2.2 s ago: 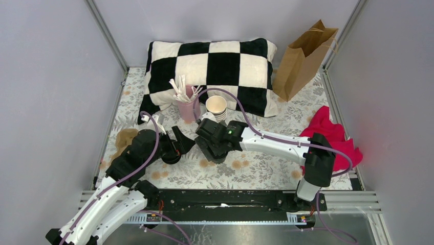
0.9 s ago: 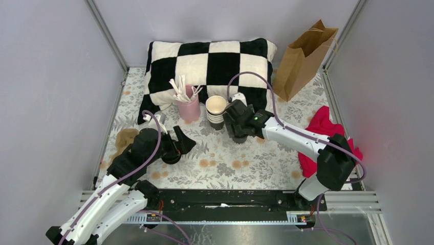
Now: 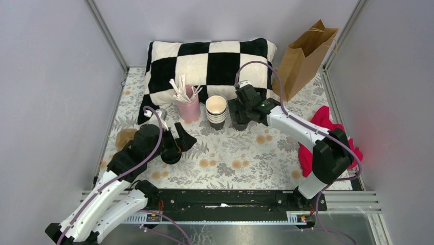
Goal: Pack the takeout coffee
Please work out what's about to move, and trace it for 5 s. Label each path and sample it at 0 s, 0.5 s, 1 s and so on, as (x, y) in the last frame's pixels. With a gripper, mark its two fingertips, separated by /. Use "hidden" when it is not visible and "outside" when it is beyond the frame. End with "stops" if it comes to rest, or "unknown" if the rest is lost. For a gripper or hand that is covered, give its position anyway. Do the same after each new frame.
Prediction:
robot's left gripper: (180, 142)/(196, 139) (187, 131)/(204, 132) (184, 123)/(201, 127) (183, 123)/(201, 125) (183, 123)/(201, 125) (180, 123)/(198, 124) stops
robot's right gripper: (235, 119)/(253, 113) (267, 75)/(290, 77) (321, 47)/(337, 60) (317, 48)/(331, 58) (322, 38)/(335, 48) (314, 46)/(324, 53) (317, 45)/(326, 51) (323, 37)/(333, 52) (324, 36)/(328, 51) (325, 43)/(328, 62) (328, 34)/(329, 54)

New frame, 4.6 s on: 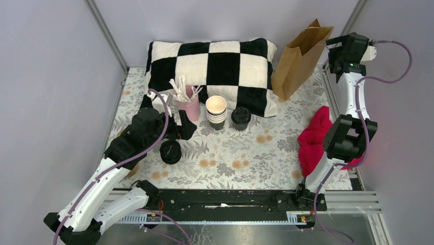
brown paper bag: (300, 60) (300, 60) (303, 66) (304, 93) (283, 116) (267, 125) stops
robot's left gripper: (177, 124)/(196, 126) (178, 124)/(197, 126) (178, 124)/(197, 126) (180, 122)/(199, 124) (181, 118)/(200, 119) (175, 116)/(196, 115) (132, 122)/(151, 110) (128, 133)/(141, 124) (136, 134)/(142, 130) (136, 135)/(139, 133) (135, 135)/(139, 132)
robot's right gripper: (327, 41)/(330, 60) (328, 35)/(328, 52) (329, 45)/(329, 46) (320, 53)/(320, 53) (291, 82)/(291, 82) (291, 106)/(291, 106) (282, 105)/(301, 108) (288, 114)/(310, 112) stops

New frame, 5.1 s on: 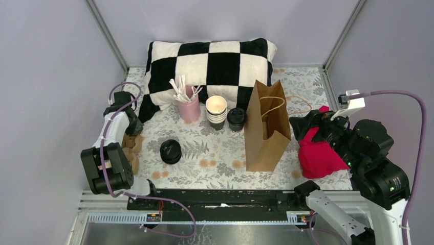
cardboard cup carrier: (130, 153) (131, 153) (132, 152) (132, 151) (130, 135) (167, 79) (184, 53) (189, 47) stops
robot's left gripper: (136, 135)/(138, 133) (136, 133)/(138, 132) (135, 132)/(136, 131) (128, 125)/(129, 124) (122, 108)/(123, 108) (155, 63)/(156, 63) (156, 37)/(156, 37) stops
robot's right gripper: (290, 117)/(313, 113) (289, 117)/(312, 113) (289, 117)/(312, 114) (287, 116)/(310, 113) (286, 115)/(309, 112) (283, 105)/(306, 100) (236, 88)/(250, 78) (222, 104)/(231, 84) (219, 83)/(226, 68) (216, 74)/(219, 66) (216, 70)/(216, 70)

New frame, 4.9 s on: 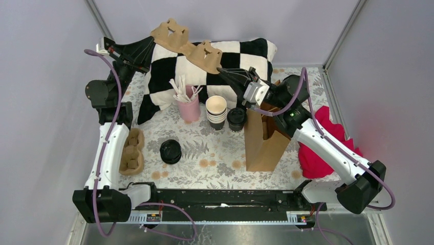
brown paper bag: (267, 127) (267, 127) (267, 127) (267, 127) (267, 127) (265, 128) (258, 132) (244, 137) (239, 139) (244, 140) (248, 143)
cardboard cup carrier: (186, 47) (228, 44) (300, 31) (329, 43) (329, 51) (324, 67) (315, 97) (294, 137) (281, 145) (288, 146) (292, 147)
robot's left gripper: (154, 36)/(153, 36) (171, 63)/(161, 48) (246, 115)/(261, 113) (258, 123)/(279, 131) (255, 114)/(274, 120) (261, 117)/(262, 117) (247, 118)/(247, 118) (240, 125)/(240, 125) (240, 125)/(240, 125) (242, 131)/(242, 131) (244, 133)/(244, 133)
robot's right gripper: (216, 70)/(216, 69) (251, 59)/(251, 59) (315, 60)/(315, 60) (342, 71)/(342, 71) (335, 76)/(335, 76) (340, 82)/(340, 82) (341, 116)/(341, 116) (322, 146)/(322, 146) (309, 153)/(309, 153) (329, 155)/(329, 155) (316, 156)/(316, 156)

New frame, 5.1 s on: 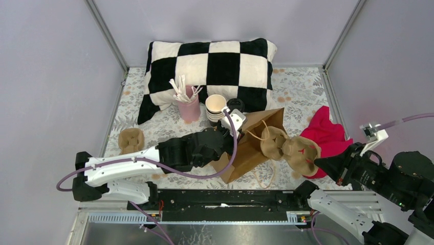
brown paper bag: (250, 144) (258, 150) (260, 150) (260, 150) (260, 149) (258, 146) (257, 143) (260, 132) (269, 137) (278, 142) (279, 143)
cardboard cup carrier: (290, 150) (272, 155) (257, 155) (253, 154) (250, 153) (249, 152) (250, 150) (253, 137) (265, 141) (277, 147) (279, 148)
robot's left gripper: (244, 133)/(244, 133) (249, 138)/(249, 138) (253, 140)/(253, 140) (251, 142)/(251, 142) (248, 143)/(248, 143) (248, 142)/(248, 142) (249, 142)/(249, 142) (248, 123)/(248, 123) (257, 119)/(257, 119) (271, 126)/(272, 126) (246, 114)/(264, 122)
robot's right gripper: (314, 159)/(314, 159) (290, 157)/(290, 157) (269, 153)/(269, 153) (261, 150)/(261, 150) (259, 148)/(259, 148) (263, 140)/(274, 134) (269, 140)/(286, 133) (294, 117)/(317, 116) (290, 121)/(313, 120) (294, 120)/(317, 121) (288, 116)/(311, 113)

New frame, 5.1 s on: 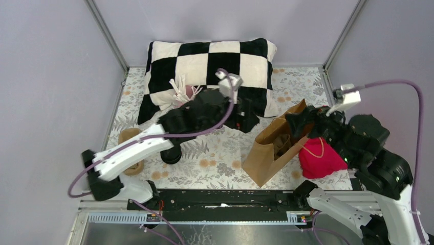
brown paper bag: (279, 143) (279, 143) (279, 143) (279, 143) (279, 143) (279, 143) (240, 153) (207, 135) (193, 133) (176, 131) (161, 130)
cardboard cup carrier: (279, 148) (279, 148) (279, 148) (279, 148) (279, 148) (277, 146) hidden (207, 143) (197, 138) (184, 133) (172, 129)
robot's left gripper: (239, 111)/(258, 119) (190, 116)/(211, 123) (199, 118)/(220, 124) (235, 118)/(251, 129) (266, 121)/(279, 132) (274, 120)/(274, 120) (227, 132)/(227, 132) (194, 118)/(194, 118) (177, 121)/(177, 121) (164, 122)/(164, 122) (141, 121)/(141, 121)
robot's right gripper: (285, 114)/(308, 109) (236, 89)/(258, 82) (234, 92)/(256, 86) (264, 93)/(289, 88) (291, 97)/(318, 93) (297, 101)/(324, 97) (278, 97)/(305, 92) (254, 89)/(277, 86) (240, 95)/(259, 93) (232, 104)/(250, 101) (227, 102)/(244, 98)

